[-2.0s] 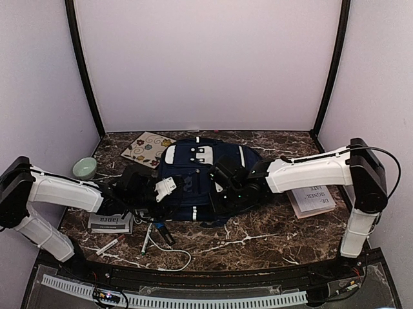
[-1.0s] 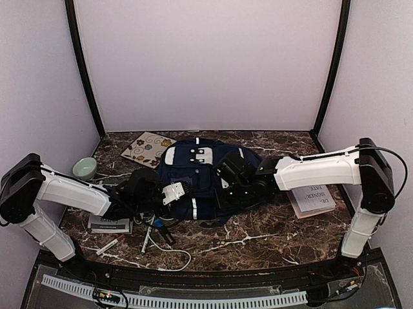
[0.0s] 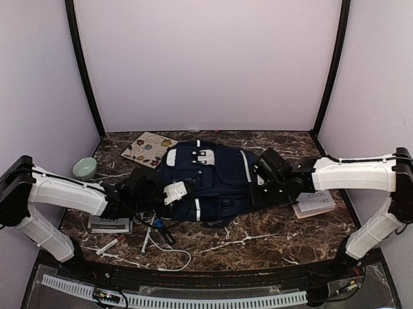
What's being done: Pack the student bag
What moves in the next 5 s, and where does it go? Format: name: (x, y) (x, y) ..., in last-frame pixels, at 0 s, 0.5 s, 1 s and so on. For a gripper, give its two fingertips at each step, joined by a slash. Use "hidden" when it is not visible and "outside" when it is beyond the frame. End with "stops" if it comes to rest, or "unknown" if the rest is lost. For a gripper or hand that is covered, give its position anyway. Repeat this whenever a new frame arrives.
navy backpack: (213, 181) (217, 181) (212, 179) (209, 177) (210, 178) (213, 180) (214, 186) (209, 191) (212, 192) (214, 193) (218, 194)
robot's left gripper: (180, 194)/(180, 196) (181, 192)/(182, 194) (164, 172)/(169, 180) (198, 169)/(200, 181) (224, 192)/(222, 213) (228, 195)/(228, 197) (211, 204)/(211, 207) (195, 207)/(196, 219) (159, 198)/(171, 206) (167, 193)/(178, 198) (170, 158)/(181, 166)
robot's right gripper: (252, 198)/(253, 198) (276, 185)/(277, 185) (257, 196)/(257, 196) (238, 204)/(239, 204) (241, 204)/(241, 204) (256, 197)/(257, 197) (276, 182)/(277, 182) (265, 181)/(266, 181) (266, 191)/(267, 191) (255, 217)/(256, 217) (225, 232)/(225, 232)

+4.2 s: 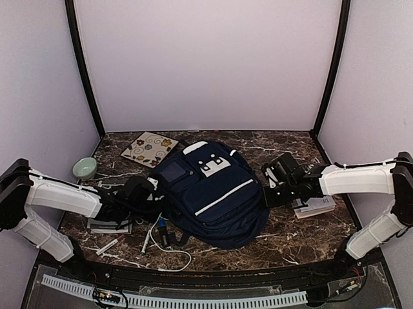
robot's left gripper: (152, 204)/(163, 208) (168, 169)/(185, 176) (192, 193)/(195, 208) (212, 214)/(210, 226) (215, 220)/(214, 223) (211, 200)/(211, 202) (205, 202)/(205, 204) (210, 212)/(209, 214) (207, 211)/(207, 213) (198, 202)/(198, 204) (192, 191)/(192, 194)
robot's right gripper: (262, 200)/(263, 200) (235, 232)/(235, 232) (228, 229)/(229, 229) (227, 230)/(228, 230) (233, 229)/(233, 229) (260, 194)/(261, 194) (263, 185)/(264, 185) (271, 190)/(272, 190) (267, 186)/(271, 185) (277, 195)/(282, 196) (264, 207)/(268, 207)

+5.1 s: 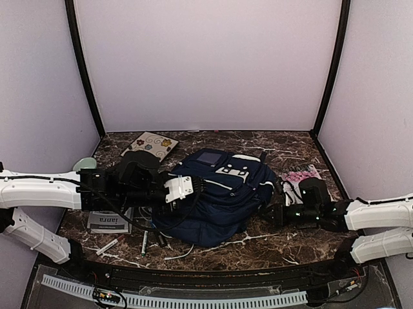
navy backpack: (214, 196) (214, 196) (214, 196) (214, 196) (214, 196) (212, 193) (214, 179) (217, 182) stops
robot's left gripper: (191, 191)/(192, 193) (192, 191)/(192, 193) (192, 191)/(192, 193) (192, 191)/(192, 193) (197, 193)/(197, 195) (195, 190)/(196, 192) (230, 178)/(234, 185) (237, 145)/(247, 165) (249, 165)/(259, 185) (257, 177)/(258, 179) (258, 167)/(259, 169)
robot's right gripper: (260, 213)/(264, 212) (255, 212)/(261, 209) (251, 211)/(256, 208) (254, 210)/(254, 210) (242, 230)/(242, 230) (231, 213)/(231, 212) (251, 172)/(252, 172) (266, 189)/(266, 189) (265, 189)/(265, 189) (264, 197)/(264, 197) (236, 216)/(237, 216)

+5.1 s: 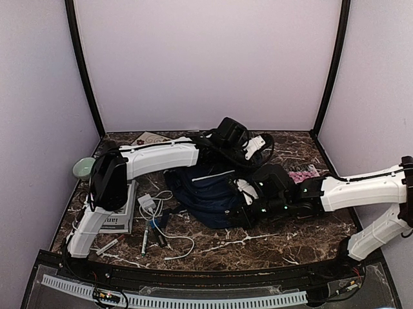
navy backpack: (216, 181) (217, 179) (219, 178) (223, 177) (224, 175) (224, 175) (223, 177) (224, 178) (224, 176) (222, 175) (220, 177)
robot's left gripper: (257, 166)/(258, 168) (208, 113)/(225, 128) (161, 151)/(178, 158) (172, 157)/(181, 159) (170, 182)/(170, 182) (200, 142)/(213, 149) (250, 168)/(262, 183) (256, 184)/(257, 185) (256, 166)/(257, 167) (255, 168)/(256, 169) (246, 168)/(247, 169)
robot's right gripper: (227, 219)/(227, 218) (243, 209)/(243, 209) (264, 199)/(264, 199) (266, 195)/(266, 195) (271, 176)/(272, 176) (274, 178)/(275, 178) (274, 182)/(274, 182) (273, 191)/(273, 191) (266, 199)/(267, 199) (229, 219)/(229, 219) (212, 220)/(216, 217)

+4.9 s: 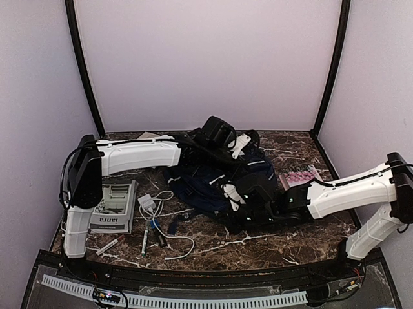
navy backpack: (220, 176) (221, 181) (222, 184) (222, 184) (222, 184) (221, 184) (220, 184) (225, 186) (229, 187) (234, 189) (236, 190)
robot's left gripper: (248, 170)/(249, 171) (239, 173)/(240, 174) (235, 174)/(236, 175) (236, 174)/(236, 175) (223, 152)/(233, 164) (183, 210)/(190, 219) (200, 218)/(210, 232) (207, 222)/(211, 227) (204, 223)/(204, 224) (184, 209)/(185, 210) (177, 199)/(178, 200)
robot's right gripper: (215, 219)/(216, 218) (218, 210)/(224, 201) (260, 170)/(279, 170) (247, 181)/(259, 191) (242, 183)/(243, 184) (242, 179)/(242, 179) (242, 179)/(242, 179) (242, 179)/(243, 179) (248, 176)/(249, 176) (272, 175)/(273, 175) (272, 177)/(273, 178)

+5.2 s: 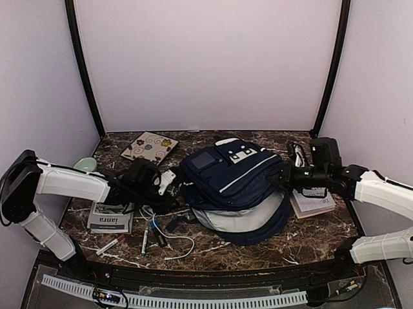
grey ianra book: (113, 207) (113, 207) (113, 207) (113, 207) (118, 208) (126, 209) (127, 210) (126, 207) (131, 193) (168, 200) (201, 209)
white charger with cable: (161, 222) (161, 222) (161, 222) (161, 222) (164, 223) (169, 225) (170, 225) (170, 224) (172, 225) (181, 229) (203, 237)
green-tipped white marker: (145, 239) (145, 239) (145, 239) (145, 239) (148, 239) (154, 238) stops
robot's left gripper: (171, 197)/(179, 205) (156, 160)/(178, 176) (112, 175)/(137, 175) (86, 195)/(108, 185) (98, 209)/(113, 199) (110, 212)/(123, 203) (110, 211)/(123, 202) (107, 210)/(120, 202) (113, 182)/(123, 175) (166, 202)/(177, 199) (183, 207)/(193, 206)
robot's right gripper: (267, 177)/(268, 177) (256, 170)/(263, 173) (276, 168)/(293, 173) (222, 161)/(234, 164) (149, 201)/(162, 202) (137, 206)/(150, 208) (137, 213)/(149, 214) (133, 213)/(142, 215) (138, 203)/(146, 204) (179, 195)/(188, 196) (214, 190)/(230, 193)

